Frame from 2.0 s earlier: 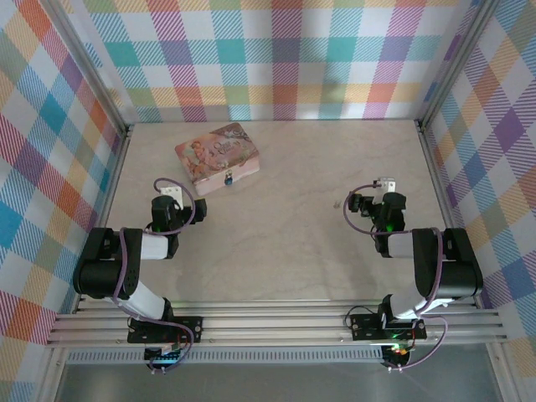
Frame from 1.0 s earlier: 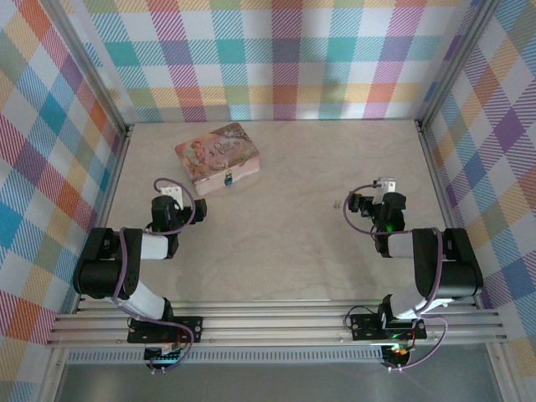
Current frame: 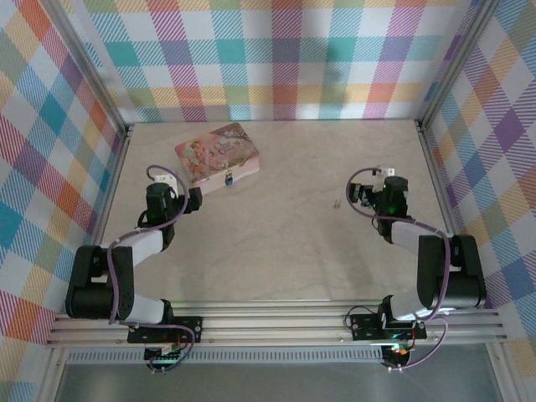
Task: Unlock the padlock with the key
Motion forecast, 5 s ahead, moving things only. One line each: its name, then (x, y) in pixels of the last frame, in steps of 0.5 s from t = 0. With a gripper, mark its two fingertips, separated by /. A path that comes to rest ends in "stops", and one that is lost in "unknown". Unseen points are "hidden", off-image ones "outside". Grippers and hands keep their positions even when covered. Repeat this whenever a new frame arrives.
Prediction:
pink illustrated tin box: (218, 157) (218, 157) (218, 157) (217, 169) (216, 180) (218, 188) (239, 176) (270, 165) (291, 165) (298, 167) (297, 169)
small blue padlock: (229, 179) (230, 179) (230, 179) (231, 190) (231, 200) (232, 208) (247, 199) (272, 189) (286, 188) (294, 191) (295, 194)
robot's left gripper: (166, 192)/(194, 189) (161, 177)/(182, 164) (188, 184)/(196, 176) (193, 196)/(198, 193) (189, 221)/(196, 215) (192, 220)/(201, 211) (208, 196)/(218, 188) (239, 175)/(249, 169) (256, 171)/(267, 165) (261, 174)/(273, 168) (259, 179)/(272, 173)
robot's right gripper: (354, 184)/(382, 185) (353, 163)/(379, 171) (332, 174)/(350, 182) (282, 159)/(300, 163) (241, 171)/(258, 173) (245, 178)/(254, 178) (266, 174)/(277, 175) (297, 170)/(309, 173) (312, 173)/(326, 178) (315, 175)/(332, 180) (318, 175)/(337, 182)

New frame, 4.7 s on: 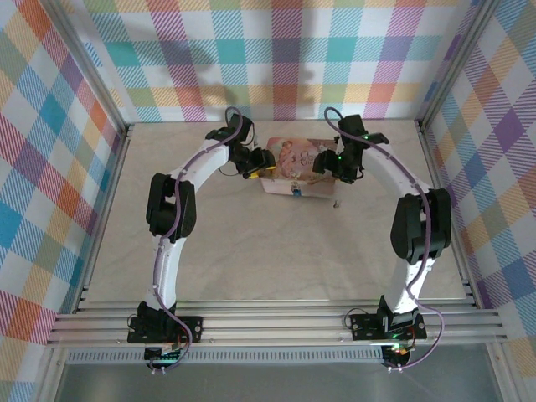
pink illustrated tin box: (300, 168) (295, 171) (287, 171) (281, 169) stops
small metal key: (337, 204) (337, 204) (337, 204) (337, 204) (337, 204) hidden hidden hidden hidden (287, 176) (283, 177)
robot's left gripper: (261, 174)/(274, 168) (257, 182)/(270, 175) (246, 184)/(260, 178) (227, 175)/(247, 169) (221, 194)/(240, 188) (219, 202)/(237, 195) (221, 201)/(239, 194) (220, 202)/(239, 194) (236, 179)/(249, 170) (266, 167)/(276, 163) (274, 172)/(280, 171)
robot's right gripper: (317, 171)/(335, 178) (318, 178)/(336, 185) (307, 164)/(322, 172) (314, 163)/(333, 170) (331, 194)/(343, 198) (331, 205)/(341, 209) (335, 207)/(341, 209) (335, 208)/(336, 209) (314, 191)/(314, 191) (291, 175)/(292, 175) (285, 178)/(285, 178)

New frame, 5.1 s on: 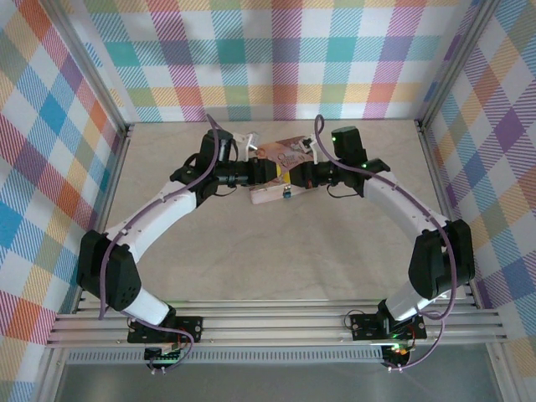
small metal key: (282, 178) (281, 178) (280, 179) (281, 180) hidden hidden hidden hidden (274, 161) (268, 160) (268, 157)
robot's left gripper: (274, 173)/(280, 172) (277, 175)/(282, 174) (280, 174)/(280, 174) (278, 166)/(278, 166) (271, 164)/(271, 164) (270, 163)/(270, 163) (269, 161)/(269, 161) (261, 162)/(271, 156) (244, 136)/(253, 131) (262, 135)/(266, 133) (274, 142)/(275, 141)
robot's right gripper: (285, 178)/(285, 178) (282, 180)/(283, 180) (282, 180)/(282, 180) (287, 182)/(294, 179) (267, 191)/(278, 177) (266, 181)/(275, 169) (268, 168)/(268, 167) (268, 169)/(268, 168) (275, 159)/(275, 158) (270, 159)/(270, 158) (270, 157)/(270, 157)

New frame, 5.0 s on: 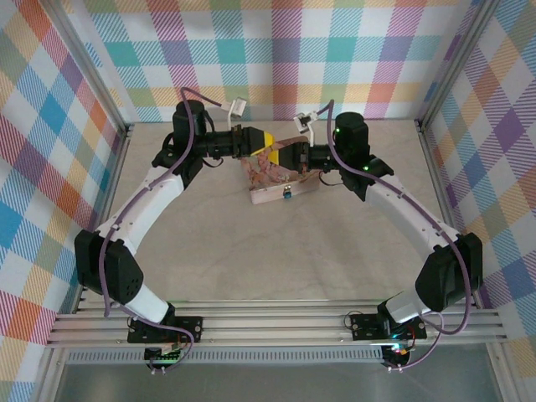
small metal key: (268, 157) (268, 157) (280, 163) (277, 162) (274, 162) (271, 161) (273, 156) (276, 152) (279, 149) stops
robot's left gripper: (274, 142)/(275, 141) (276, 144)/(276, 144) (275, 144)/(275, 144) (275, 150)/(275, 150) (276, 151)/(276, 151) (278, 152)/(278, 152) (270, 145)/(275, 144) (266, 147)/(267, 143) (278, 144)/(279, 143) (278, 149)/(279, 146) (281, 151)/(282, 149)
robot's right gripper: (270, 157)/(270, 157) (270, 157)/(270, 156) (282, 162)/(287, 160) (279, 166)/(283, 165) (275, 160)/(278, 160) (273, 163)/(273, 163) (277, 163)/(277, 163) (281, 151)/(281, 151) stops

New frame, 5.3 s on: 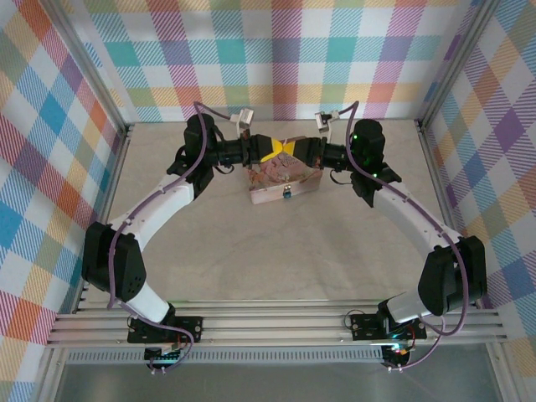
small metal key: (283, 149) (287, 152) (290, 157) (291, 158) (292, 156) (294, 154) (296, 151) (296, 152) (297, 155) (292, 170) (275, 194)
robot's left gripper: (283, 148)/(283, 148) (286, 151)/(286, 151) (290, 158)/(290, 158) (289, 159)/(289, 159) (283, 158)/(287, 156) (282, 149)/(285, 147) (291, 152)/(294, 151) (294, 154)/(295, 154) (295, 156)/(295, 156) (293, 162)/(293, 162) (273, 189)/(273, 189)
robot's right gripper: (284, 149)/(284, 149) (301, 141)/(305, 144) (297, 143)/(299, 147) (292, 151)/(293, 153) (292, 150)/(293, 150) (296, 145)/(296, 145) (296, 143)/(296, 143) (296, 144)/(296, 144) (297, 145)/(297, 145) (296, 148)/(299, 149) (302, 176)/(312, 179)

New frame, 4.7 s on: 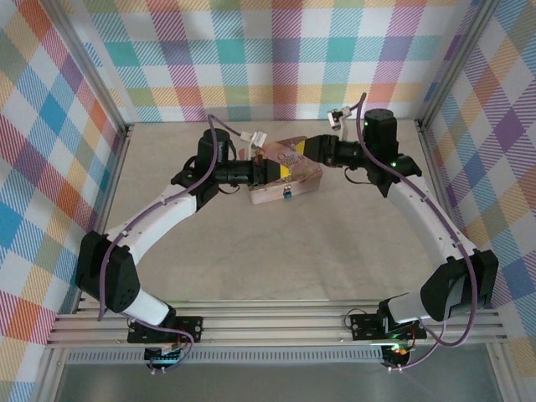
small blue padlock: (287, 193) (287, 193) hidden hidden hidden hidden hidden (279, 192) stops
small metal key: (289, 177) (266, 205) (260, 215) (257, 217) (256, 217) (258, 216) (261, 214) (264, 212) (269, 209) (271, 204) (273, 198)
robot's left gripper: (287, 172)/(287, 172) (264, 202)/(264, 202) (257, 213)/(257, 213) (253, 217)/(253, 217) (253, 217)/(253, 217) (252, 218)/(252, 218) (255, 214)/(255, 214) (264, 213)/(264, 213) (267, 209)/(267, 209) (270, 204)/(270, 204) (272, 201)/(272, 201)
robot's right gripper: (298, 148)/(304, 150) (289, 201)/(303, 202) (282, 203)/(296, 202) (278, 194)/(290, 193) (280, 192)/(285, 191) (281, 195)/(286, 194) (283, 195)/(288, 195) (280, 191)/(283, 192) stops

